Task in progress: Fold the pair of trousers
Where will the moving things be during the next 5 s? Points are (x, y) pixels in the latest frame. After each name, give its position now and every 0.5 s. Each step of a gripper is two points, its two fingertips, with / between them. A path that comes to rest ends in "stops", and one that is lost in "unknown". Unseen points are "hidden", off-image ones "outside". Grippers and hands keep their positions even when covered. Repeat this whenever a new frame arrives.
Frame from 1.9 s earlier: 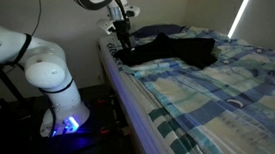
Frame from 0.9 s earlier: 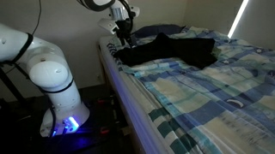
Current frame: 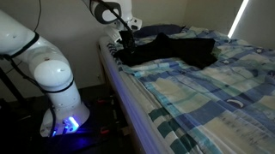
gripper: (132, 55)/(125, 47) (133, 60)/(127, 52) (134, 63)/(128, 55) (134, 65)/(128, 56) (134, 64)/(127, 55) (132, 65)/(126, 56) (130, 65)/(126, 59) (129, 62)/(127, 60) (130, 53)/(129, 51) (134, 45)/(132, 44) (133, 45)/(132, 44)

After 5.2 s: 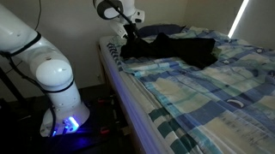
black trousers: (172, 49) (174, 48) (177, 47) (179, 45) (180, 45) (181, 45) (183, 46) (186, 47) (187, 48) stops
gripper: (134, 43)/(132, 42) (139, 35)/(137, 33) (148, 29)/(147, 27) (159, 21)/(158, 19) (164, 18)/(163, 16) (163, 20)/(163, 17) (174, 19)/(173, 16) (185, 22)/(185, 20) (187, 29)/(186, 26) (188, 28)/(187, 19) (186, 24)/(184, 12)

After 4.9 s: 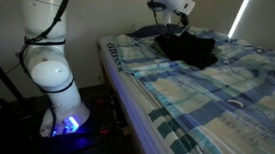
gripper: (188, 23)/(186, 12) (177, 30)/(176, 18) (164, 41)/(166, 29) (160, 42)/(165, 30) (160, 46)/(167, 35) (164, 48)/(170, 37) (165, 54)/(170, 43) (167, 55)/(171, 44) (171, 52)/(173, 46) (173, 47)/(173, 45) (170, 43)/(170, 41)

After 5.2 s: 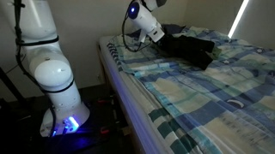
black trousers: (186, 49) (180, 51) (175, 52) (172, 53) (171, 53) (171, 54) (170, 55) (167, 56) (165, 57) (163, 59) (162, 59)
gripper: (167, 44)/(168, 42) (159, 46)/(160, 44) (151, 47)/(152, 45) (148, 47)/(149, 45) (149, 47)/(149, 45) (148, 50)/(149, 47) (144, 56)/(145, 54) (138, 57)/(139, 54) (135, 57)/(136, 55) (132, 61)/(135, 54) (130, 62)/(136, 49)

